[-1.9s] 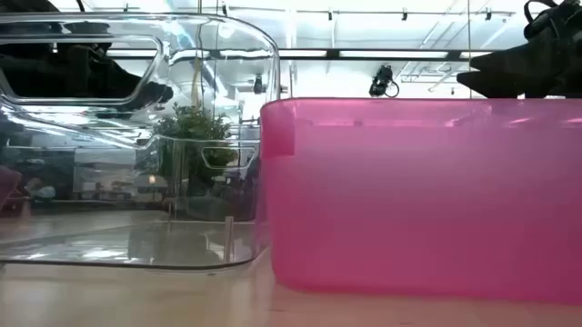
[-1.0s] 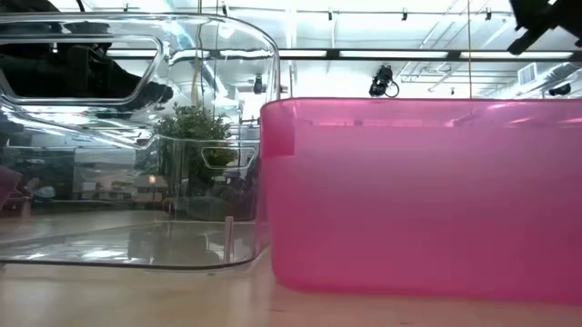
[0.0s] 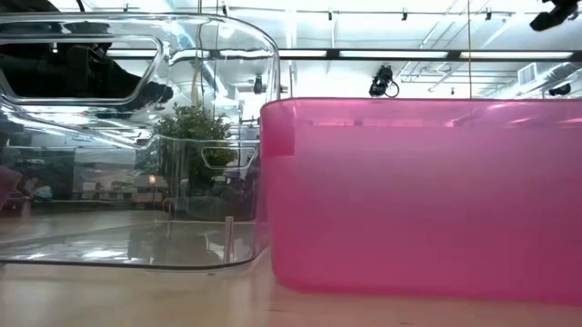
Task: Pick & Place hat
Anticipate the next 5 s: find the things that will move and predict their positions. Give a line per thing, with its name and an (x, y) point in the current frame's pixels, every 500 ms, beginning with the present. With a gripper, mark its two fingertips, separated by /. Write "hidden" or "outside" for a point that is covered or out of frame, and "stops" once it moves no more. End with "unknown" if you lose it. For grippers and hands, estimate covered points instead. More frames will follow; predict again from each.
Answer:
robot's right gripper: outside outside outside (462, 17)/(454, 34) (420, 30)/(413, 46) (427, 69)/(415, 77) (433, 137)/(421, 136) (424, 158)/(421, 156) (422, 160)/(419, 158) (417, 186)/(416, 182) (410, 200)/(410, 199)

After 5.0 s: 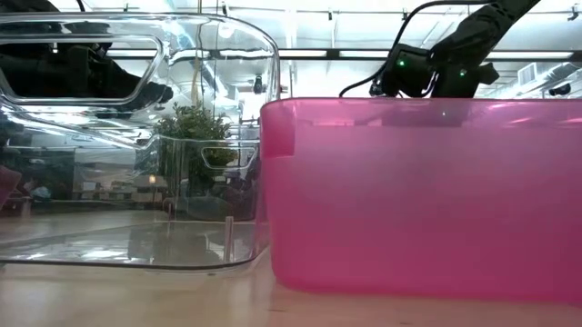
red baseball cap: hidden hidden (393, 105) (429, 68) (450, 95) (461, 164) (473, 234) stops
robot's right gripper: (410, 200)/(410, 199) (407, 165)/(407, 164) (412, 83)/(412, 83) (439, 17)/(439, 17) (437, 39)/(437, 39) (439, 37)/(431, 39) (439, 29)/(421, 32) (410, 71)/(401, 67) (412, 86)/(410, 81) (445, 99)/(447, 97) (460, 125)/(466, 124)

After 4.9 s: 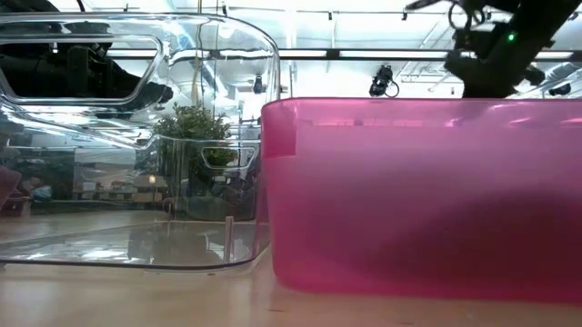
black baseball cap: hidden hidden hidden hidden hidden hidden hidden (409, 49) (420, 32) (416, 26) (397, 67)
robot's right gripper: (458, 118)/(464, 117) (457, 148)/(468, 146) (445, 182)/(472, 180) (445, 209)/(470, 205) (458, 218)/(459, 217) (446, 200)/(446, 200) (411, 135)/(411, 135) (438, 70)/(436, 70) (471, 85)/(468, 84) (462, 80)/(459, 78) (452, 53)/(432, 48)

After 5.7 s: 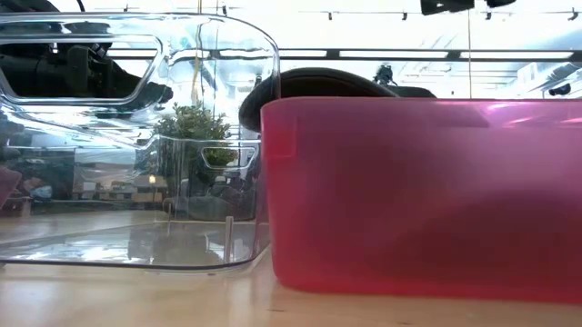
red baseball cap: (473, 234) (473, 234) (473, 234) (473, 234) (482, 235) (491, 236) stops
black baseball cap: (368, 141) (368, 141) (368, 141) (368, 141) (400, 163) (432, 186) stops
pink plastic bin: (424, 198) (424, 198) (424, 198) (424, 198) (431, 198) (437, 199) stops
robot's right gripper: outside outside outside (335, 61)/(326, 71) (436, 111)/(420, 123) (441, 88)/(423, 102) (343, 87)/(340, 88) (310, 112)/(309, 114) (293, 118)/(296, 120) (325, 135)/(323, 140) (362, 99)/(348, 119)

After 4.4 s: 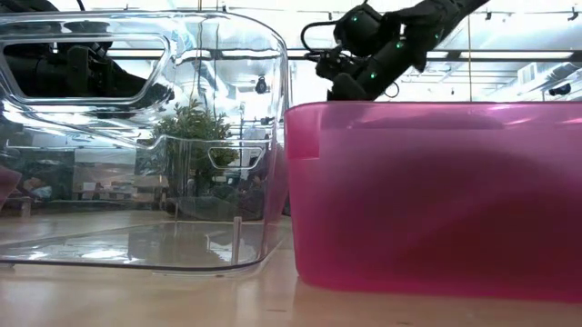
black baseball cap: (432, 186) (432, 186) (432, 186) (432, 186) (434, 180) (448, 135) (388, 57) (296, 13) (244, 30) (205, 47) (189, 61)
robot's right gripper: (309, 135)/(310, 137) (356, 106)/(344, 124) (380, 98)/(364, 121) (418, 122)/(397, 150) (402, 107)/(391, 123) (411, 102)/(410, 103) outside outside outside (213, 4)/(213, 5) (218, 22)/(217, 24)

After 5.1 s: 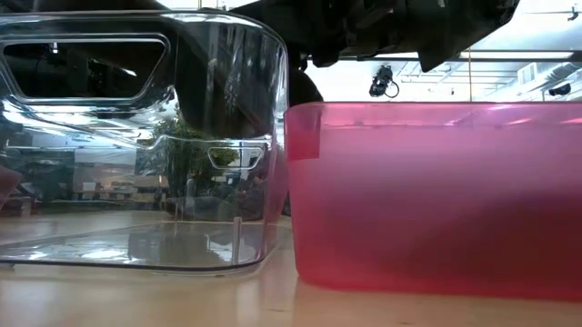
black baseball cap: (186, 64) (164, 169) stops
robot's right gripper: (218, 21)/(217, 26) (219, 18)/(215, 38) (225, 50)/(222, 64) (286, 74)/(288, 76) (304, 89)/(306, 89) (310, 121)/(314, 119) (324, 139)/(329, 136) (316, 165)/(327, 162) (316, 186)/(329, 182) (316, 199)/(326, 196) (325, 196)/(326, 196)

